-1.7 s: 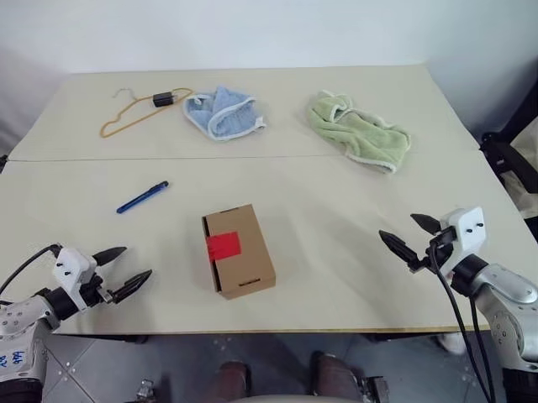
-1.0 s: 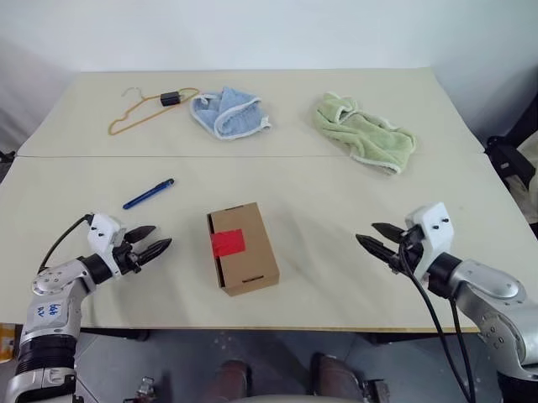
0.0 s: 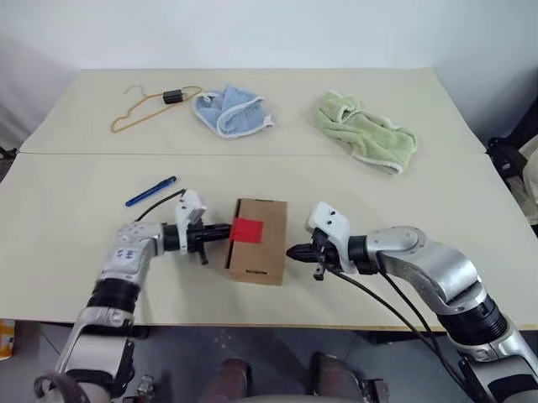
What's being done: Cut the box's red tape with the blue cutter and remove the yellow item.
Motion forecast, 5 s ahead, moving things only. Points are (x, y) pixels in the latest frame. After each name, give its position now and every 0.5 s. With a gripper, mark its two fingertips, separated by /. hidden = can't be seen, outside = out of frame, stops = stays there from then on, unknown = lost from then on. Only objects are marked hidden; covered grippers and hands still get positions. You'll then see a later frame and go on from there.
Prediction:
cardboard box with red tape: (257, 242) (262, 235) (266, 228) (266, 224) (277, 221) (295, 224) (310, 227) (322, 232) (329, 242) stops
blue cutter: (151, 191) (143, 193) (135, 195) (132, 196) (138, 193) (144, 191) stops
left gripper: (232, 228)/(232, 233) (224, 226)/(224, 230) (215, 224)/(215, 228) (232, 251)/(232, 254) (242, 231)/(242, 235) (256, 210)/(256, 215) (272, 207)/(272, 211) (280, 215)/(280, 219) (291, 216)/(290, 220) (294, 207)/(293, 211) (267, 170)/(273, 178)
right gripper: (287, 251)/(287, 254) (312, 222)/(312, 225) (338, 193)/(338, 196) (314, 189)/(314, 192) (315, 220)/(315, 224) (326, 248)/(326, 251) (337, 256)/(337, 260) (370, 256)/(370, 260) (388, 266)/(388, 269) (377, 261)/(376, 264) (420, 222)/(411, 231)

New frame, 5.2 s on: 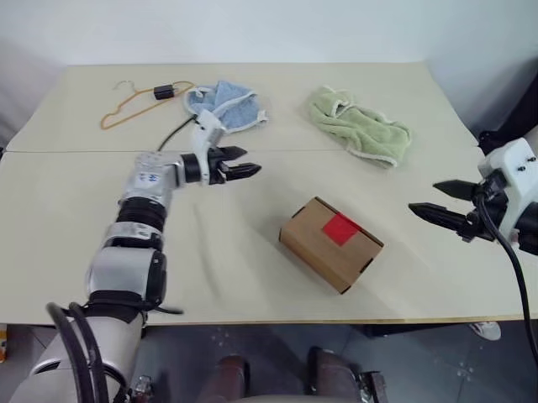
cardboard box with red tape: (332, 245) (327, 244) (326, 244) (326, 244) (326, 244) (322, 243) stops
blue cutter: hidden (139, 191) (139, 191) (139, 191) (137, 192) (139, 195) (140, 199) (150, 208) (190, 250) (200, 273) (203, 276)
left gripper: (247, 151)/(261, 167) (150, 140)/(178, 159) (128, 167)/(155, 180) (132, 179)/(159, 192) (129, 186)/(155, 199) (136, 194)/(152, 202) (140, 201)/(144, 204) (148, 207)/(152, 212) (189, 247)/(188, 254) (200, 269)/(197, 278) (202, 272)/(200, 281)
right gripper: (432, 185)/(409, 205) (384, 171)/(360, 198) (367, 173)/(343, 201) (366, 179)/(341, 207) (365, 181)/(341, 208) (365, 182)/(340, 210) (365, 183)/(340, 211) (367, 183)/(341, 211) (288, 209)/(272, 246) (245, 239)/(237, 256) (229, 257)/(226, 272)

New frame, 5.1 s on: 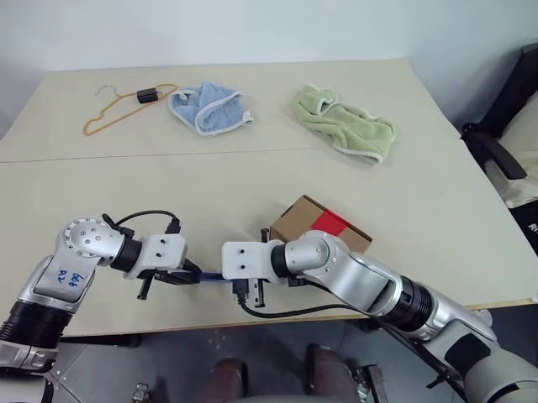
blue cutter: (204, 275) (205, 276) (205, 277) (205, 277) (205, 277) (205, 277) (205, 277) (205, 277) (206, 276) (223, 233) (243, 179)
left gripper: (203, 272)/(200, 281) (203, 272)/(200, 282) (203, 273)/(201, 282) (203, 273)/(201, 282) (203, 273)/(201, 282) (203, 273)/(201, 282) (204, 273)/(201, 282) (204, 273)/(202, 282) (206, 272)/(203, 281) (220, 230)/(220, 239) (239, 176)/(240, 185)
right gripper: (227, 260)/(224, 275) (229, 264)/(226, 277) (229, 267)/(227, 278) (230, 269)/(229, 279) (230, 271)/(229, 280) (226, 272)/(225, 281) (221, 273)/(220, 281) (208, 274)/(208, 282) (201, 269)/(201, 277) (251, 207)/(237, 220) (293, 149)/(267, 167)

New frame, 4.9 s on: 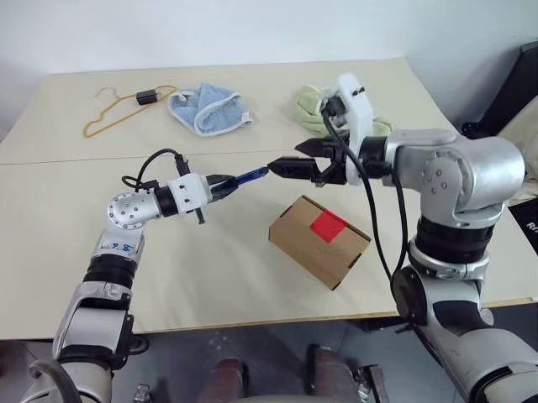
cardboard box with red tape: (319, 242) (319, 242) (319, 242) (319, 242) (319, 242) (323, 243) (327, 243) (329, 243) stops
blue cutter: (240, 180) (253, 174) (263, 170) (272, 161) (317, 133) (368, 150) (387, 181) (378, 197) (373, 200) (370, 201) (374, 211)
left gripper: (236, 177)/(238, 186) (248, 172)/(250, 181) (258, 168)/(260, 177) (241, 154)/(251, 174) (205, 138)/(226, 169) (269, 172)/(277, 191) (312, 208)/(312, 212) (315, 226)/(315, 230) (319, 229)/(318, 233) stops
right gripper: (295, 148)/(267, 166) (285, 155)/(266, 169) (274, 163)/(269, 169) (284, 154)/(282, 160) (330, 128)/(329, 133) (381, 148)/(380, 153) (398, 179)/(397, 185) (387, 195)/(386, 201) (381, 197)/(380, 203) (379, 197)/(378, 203) (382, 208)/(381, 213)

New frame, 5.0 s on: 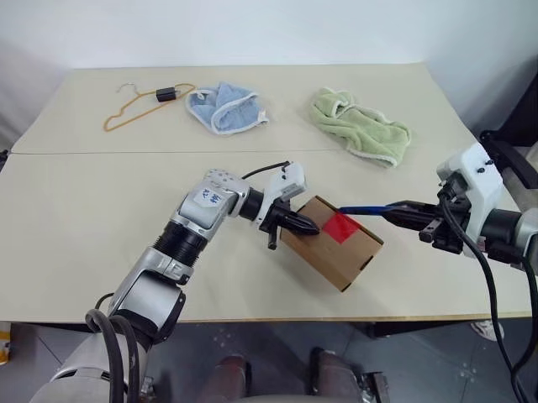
cardboard box with red tape: (332, 243) (332, 243) (332, 243) (332, 243) (332, 243) (330, 242) (329, 240) (332, 241) (334, 242) (331, 237) (330, 232)
blue cutter: (374, 211) (383, 212) (382, 217) (411, 198) (440, 178) (430, 207) (417, 227) (417, 231) (420, 232) hidden hidden
left gripper: (319, 229)/(319, 233) (321, 229)/(320, 233) (321, 228)/(320, 233) (321, 228)/(320, 232) (321, 228)/(320, 232) (320, 226)/(319, 231) (313, 216)/(312, 220) (295, 205)/(294, 209) (290, 239)/(288, 243) (298, 242)/(296, 247) (297, 224)/(296, 229)
right gripper: (382, 208)/(381, 213) (392, 209)/(390, 215) (391, 213)/(389, 218) (424, 196)/(422, 201) (457, 178)/(456, 184) (440, 215)/(437, 220) (452, 225)/(426, 237) (429, 217)/(412, 225) (384, 220)/(383, 222) (362, 232)/(362, 235) (361, 234)/(359, 237)

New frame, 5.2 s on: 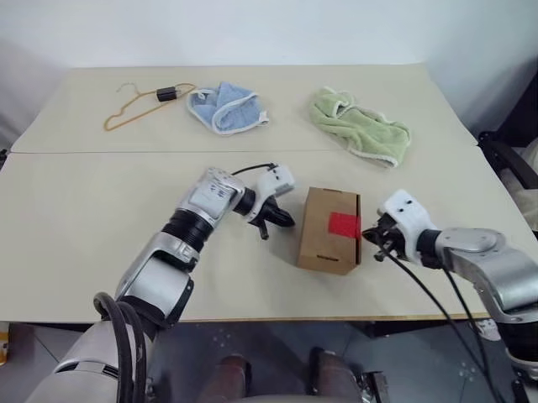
cardboard box with red tape: (330, 231) (328, 231) (320, 231) (320, 231) (321, 231) (326, 231) (328, 233) (330, 234) (328, 235) (323, 235) (319, 235)
blue cutter: hidden (419, 233) (419, 233) (419, 233) (419, 233) hidden (417, 229) (418, 230) (414, 229) (411, 228) (408, 228)
left gripper: (295, 222)/(293, 226) (313, 194)/(312, 198) (320, 210)/(319, 214) (320, 211)/(319, 215) (321, 211)/(320, 215) (321, 211)/(321, 215) (319, 211)/(319, 215) (319, 210)/(318, 214) (314, 210)/(314, 214) (311, 211)/(310, 215) (308, 212)/(307, 217)
right gripper: (364, 231)/(361, 233) (388, 204)/(370, 215) (381, 205)/(350, 219) (382, 201)/(349, 216) (379, 213)/(348, 229) (385, 226)/(360, 245) (388, 244)/(365, 266) (381, 241)/(355, 262) (383, 222)/(357, 234) (360, 226)/(344, 233) (341, 229)/(334, 232)

